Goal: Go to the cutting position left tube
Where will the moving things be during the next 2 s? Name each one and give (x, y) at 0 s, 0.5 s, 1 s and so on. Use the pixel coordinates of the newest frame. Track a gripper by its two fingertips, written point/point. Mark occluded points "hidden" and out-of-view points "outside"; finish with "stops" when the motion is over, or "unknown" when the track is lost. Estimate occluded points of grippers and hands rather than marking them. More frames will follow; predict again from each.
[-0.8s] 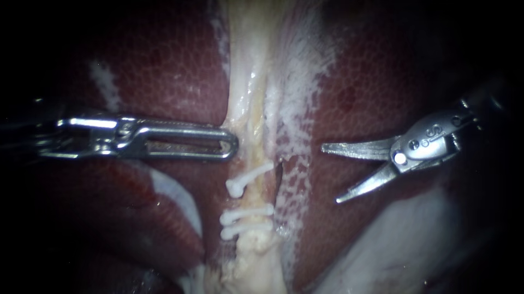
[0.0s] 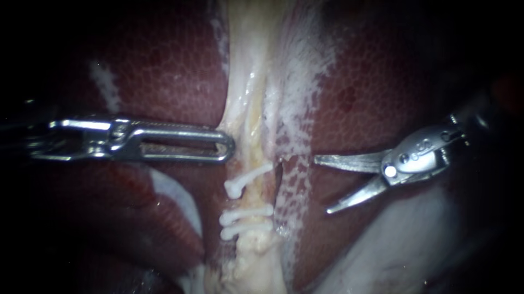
pale tube with white clips: (247, 184) (233, 186) (221, 186) stops
left gripper: (234, 145)/(229, 149) (213, 144)/(208, 149) (198, 143)/(192, 148) stops
right gripper: (314, 160)/(327, 212) (285, 177)/(294, 227) (255, 185)/(265, 232) (245, 190)/(245, 229) (240, 195)/(227, 225)

